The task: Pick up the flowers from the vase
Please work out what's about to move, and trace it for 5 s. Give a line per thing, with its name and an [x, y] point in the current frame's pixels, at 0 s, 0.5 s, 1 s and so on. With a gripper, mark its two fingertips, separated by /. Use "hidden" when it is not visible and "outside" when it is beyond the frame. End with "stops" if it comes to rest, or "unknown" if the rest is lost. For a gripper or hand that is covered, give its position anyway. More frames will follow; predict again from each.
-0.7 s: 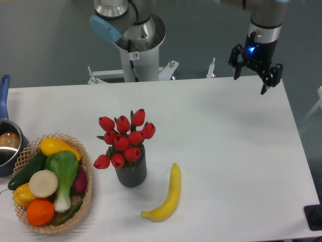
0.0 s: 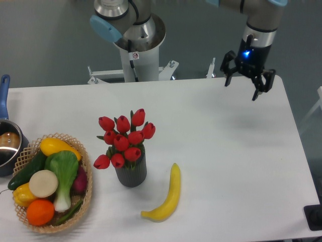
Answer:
red tulip bouquet: [125, 142] [125, 142] [125, 142] [125, 142] [125, 142] [125, 142] [125, 142] [123, 141] [120, 141] [119, 141] [118, 137]
gripper: [253, 98]/[228, 85] [220, 111]/[195, 97] [179, 120]/[156, 103] [149, 125]/[128, 105] [148, 139]/[125, 118] [150, 149]/[126, 128] [139, 152]/[117, 130] [134, 156]/[113, 134] [127, 155]/[116, 142] [127, 154]/[117, 143] [126, 151]/[115, 140]

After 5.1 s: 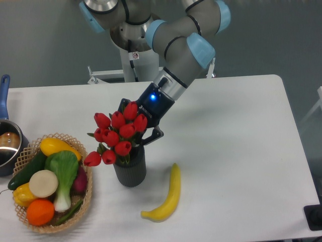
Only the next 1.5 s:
red tulip bouquet: [118, 136] [115, 119] [112, 103] [120, 89]
gripper: [126, 150]/[114, 139] [124, 142]/[111, 130] [121, 125]/[106, 113] [123, 113]/[110, 102]

